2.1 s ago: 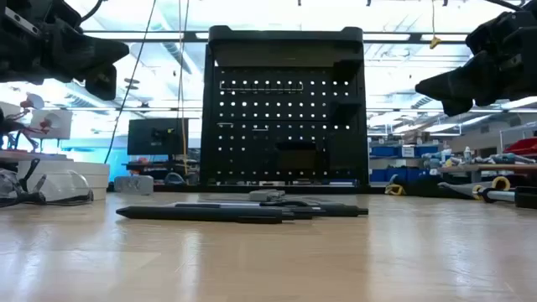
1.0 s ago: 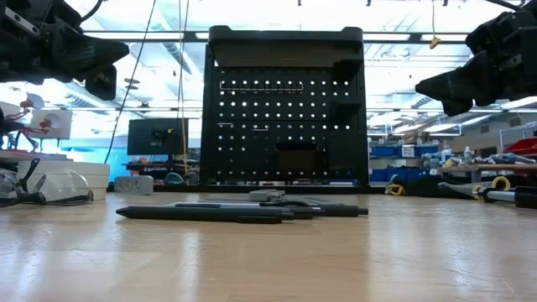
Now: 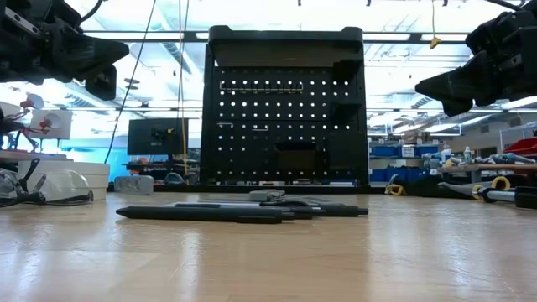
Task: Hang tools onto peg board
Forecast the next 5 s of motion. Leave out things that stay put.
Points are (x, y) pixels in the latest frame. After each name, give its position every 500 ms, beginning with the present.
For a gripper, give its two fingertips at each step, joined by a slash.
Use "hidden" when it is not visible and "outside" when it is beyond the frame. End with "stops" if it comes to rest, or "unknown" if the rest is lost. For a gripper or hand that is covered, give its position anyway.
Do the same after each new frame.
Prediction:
clear safety glasses with black frame: (44, 185) (44, 185) (44, 185) (44, 185) (44, 185) (44, 185) (44, 185) (44, 186) (56, 183) (109, 170) (164, 169)
robot's left gripper: (124, 50)/(123, 49) (124, 50)/(123, 49) (124, 50)/(123, 49) (124, 45)/(123, 45) (119, 8)/(118, 7) outside (142, 98)/(142, 97) (81, 168)/(82, 165) (80, 199)/(84, 197) (171, 168)/(173, 167) (203, 150)/(210, 144)
robot's right gripper: (420, 79)/(416, 83) (420, 79)/(416, 83) (420, 79)/(416, 83) (420, 79)/(416, 83) (411, 58)/(409, 63) outside/(422, 5) (373, 11)/(367, 25) (286, 72)/(288, 87) (280, 70)/(283, 87) (246, 60)/(252, 74) (231, 110)/(245, 122)

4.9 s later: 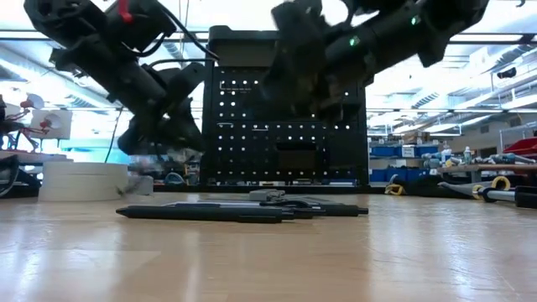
clear safety glasses with black frame: (158, 168) (188, 173) (212, 177) stops
robot's left gripper: (201, 150)/(206, 146) (196, 117)/(204, 108) (173, 76)/(178, 67) (171, 84)/(176, 79) (172, 82)/(178, 76) (173, 81)/(178, 74) (174, 79)/(179, 73) (176, 74)/(182, 68) stops
robot's right gripper: (239, 100)/(251, 113) (226, 98)/(245, 102) (225, 76)/(242, 77) (203, 106)/(218, 101) (213, 115)/(226, 109) (215, 121)/(226, 116) (217, 122)/(227, 115) (214, 126)/(223, 120) (217, 118)/(224, 110) (227, 121)/(228, 118) (226, 120)/(227, 117)

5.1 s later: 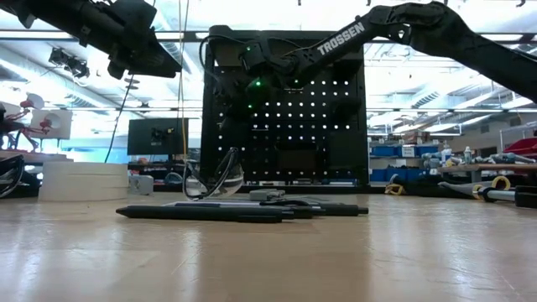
robot's left gripper: (175, 74)/(181, 69) (175, 74)/(181, 69) (175, 73)/(181, 69) (176, 72)/(182, 67) (176, 72)/(182, 67) (176, 72)/(182, 67) (167, 72)/(172, 68) (169, 60)/(174, 56) (167, 54)/(172, 50) stops

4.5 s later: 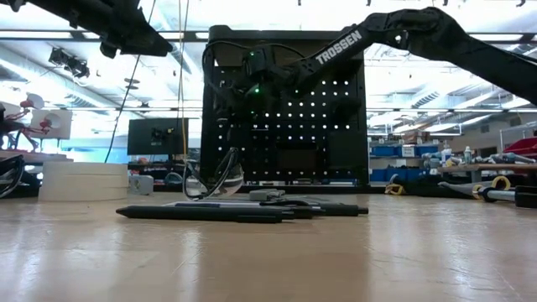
clear safety glasses with black frame: (213, 176) (213, 176) (213, 176) (213, 176) (213, 176) (213, 176) (213, 176) (213, 176) (216, 170) (221, 161) (226, 151)
robot's left gripper: (167, 53)/(172, 49) (167, 53)/(172, 48) (167, 53)/(172, 49) (167, 53)/(172, 49) (167, 53)/(172, 49) (166, 55)/(171, 51) (164, 63)/(168, 59) (171, 77)/(176, 72) (186, 108)/(191, 107) (203, 119)/(205, 122) (222, 105)/(221, 106)
robot's right gripper: (226, 115)/(227, 115) (223, 116)/(223, 116) (225, 120)/(225, 119) (227, 125)/(228, 122) (229, 128)/(231, 121) (233, 122)/(235, 113) (262, 89)/(266, 88) (231, 127)/(244, 125) (225, 151)/(240, 152) (229, 154)/(231, 154) (245, 120)/(247, 122)

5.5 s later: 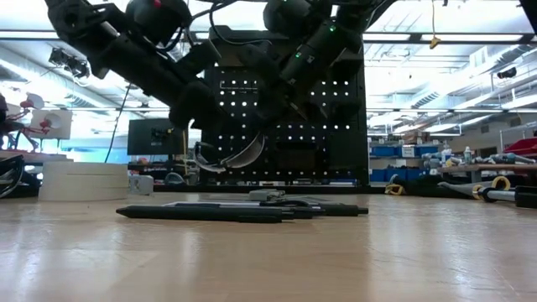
clear safety glasses with black frame: (230, 153) (228, 148) (227, 148) (225, 143) (223, 138) (225, 117) (229, 118) (233, 117) (238, 111) (227, 98) (224, 98)
robot's left gripper: (238, 126)/(241, 133) (241, 148)/(244, 163) (239, 148)/(242, 164) (234, 151)/(237, 165) (231, 148)/(233, 159) (233, 124)/(236, 130) (233, 123)/(236, 128) (233, 122)/(236, 127) (212, 116)/(214, 122) (213, 78)/(211, 76) (226, 75)/(228, 75)
robot's right gripper: (249, 124)/(251, 126) (244, 120)/(247, 123) (241, 117)/(245, 120) (240, 116)/(244, 119) (238, 112)/(245, 117) (243, 73)/(254, 81) (222, 77)/(234, 85) (214, 80)/(224, 86) (217, 77)/(218, 78) (203, 52)/(204, 52) (205, 54)/(205, 55)

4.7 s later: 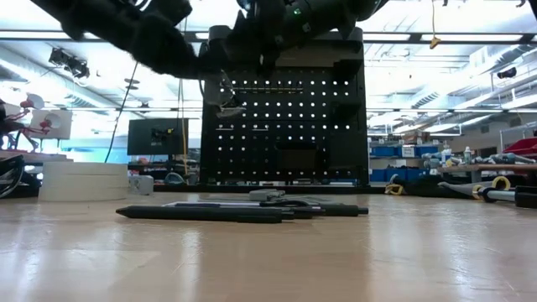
clear safety glasses with black frame: (222, 93) (225, 101) (215, 83) (207, 70) (203, 47) (205, 52) stops
robot's left gripper: (221, 79)/(220, 77) (218, 76)/(220, 78) (206, 49)/(206, 49) (223, 46)/(224, 48) (216, 34)/(210, 32) (225, 53)/(224, 54) (207, 48)/(207, 48) (224, 47)/(222, 47) (229, 52)/(229, 54) (227, 49)/(225, 51) (225, 40)/(224, 40)
robot's right gripper: (203, 51)/(203, 52) (206, 55)/(206, 55) (201, 28)/(201, 29) (198, 18)/(198, 18) outside outside (203, 2)/(203, 3) outside outside outside outside

